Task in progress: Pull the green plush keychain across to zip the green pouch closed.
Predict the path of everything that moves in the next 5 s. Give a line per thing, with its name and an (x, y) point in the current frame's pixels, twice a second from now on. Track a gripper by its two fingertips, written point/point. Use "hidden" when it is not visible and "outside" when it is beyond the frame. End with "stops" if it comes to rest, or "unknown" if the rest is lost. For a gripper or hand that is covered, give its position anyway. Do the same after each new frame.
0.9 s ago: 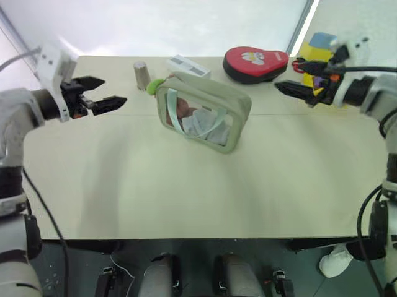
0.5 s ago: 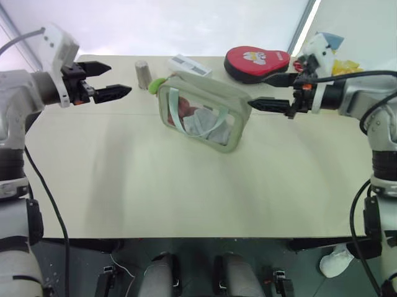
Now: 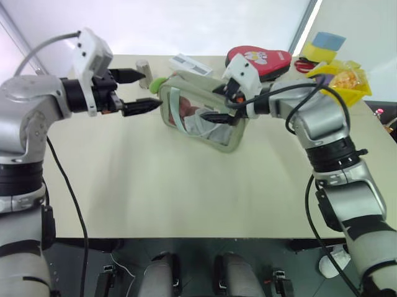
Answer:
green pouch with clear window: (203, 112) (202, 111) (194, 122) (187, 133) stops
green plush keychain: (156, 86) (154, 85) (141, 105) (129, 124) (129, 124) (129, 125) (129, 125) (128, 124) (159, 108) (168, 109) (169, 109)
left gripper: (146, 75)/(163, 102) (146, 87)/(164, 113) (123, 102)/(141, 126) (99, 117)/(118, 139) (109, 122)/(127, 145) (112, 122)/(130, 145) (118, 123)/(136, 145) (126, 123)/(133, 132) (158, 110)/(159, 114) (139, 103)/(149, 124) (141, 117)/(149, 129)
right gripper: (212, 91)/(198, 115) (213, 98)/(208, 105) (223, 106)/(219, 120) (233, 115)/(231, 135) (224, 129)/(222, 139) (225, 123)/(224, 129) stops

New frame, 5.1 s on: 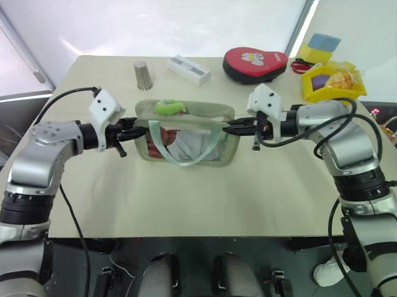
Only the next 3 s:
green plush keychain: (169, 109) (169, 105) (170, 102) (179, 88) (240, 109) (256, 131) (249, 139)
right gripper: (226, 123)/(221, 129) (207, 113)/(203, 120) (188, 103)/(185, 110) (181, 86)/(177, 93) (239, 107)/(237, 113) (254, 130)/(252, 135) (247, 136)/(245, 142)

